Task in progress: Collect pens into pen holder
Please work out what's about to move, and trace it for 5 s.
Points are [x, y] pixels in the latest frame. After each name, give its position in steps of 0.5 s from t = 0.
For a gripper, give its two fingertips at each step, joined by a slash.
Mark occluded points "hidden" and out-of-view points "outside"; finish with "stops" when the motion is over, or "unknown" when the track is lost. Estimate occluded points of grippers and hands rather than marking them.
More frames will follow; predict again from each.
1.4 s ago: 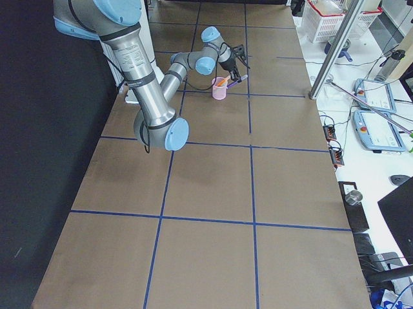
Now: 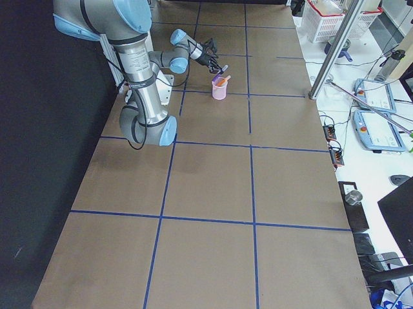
purple pen: [219, 73] [220, 77] [220, 81] [220, 85] stops
robot's left gripper: outside/[235, 3] outside/[235, 3] outside/[236, 3] outside/[236, 3] outside/[235, 3] outside/[235, 3] outside/[235, 4] outside/[236, 4] outside/[235, 4] outside/[228, 1] outside/[225, 1]
robot's right gripper: [222, 71]/[223, 73] [222, 77]/[223, 79] [223, 77]/[224, 79] [225, 70]/[227, 80] [232, 75]/[234, 86] [240, 91]/[243, 103] [252, 125]/[258, 139] [252, 178]/[261, 198] [239, 218]/[248, 244] [236, 224]/[245, 250] [236, 224]/[245, 250]

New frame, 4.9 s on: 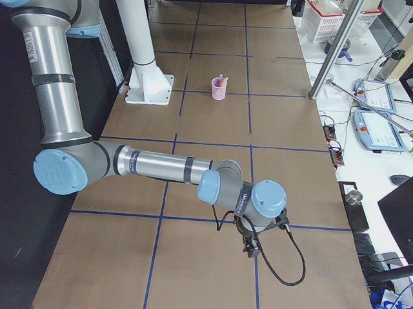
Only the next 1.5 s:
robot's right gripper: [236, 224]/[245, 250] [232, 226]/[240, 252] [230, 223]/[235, 248] [235, 213]/[240, 237]

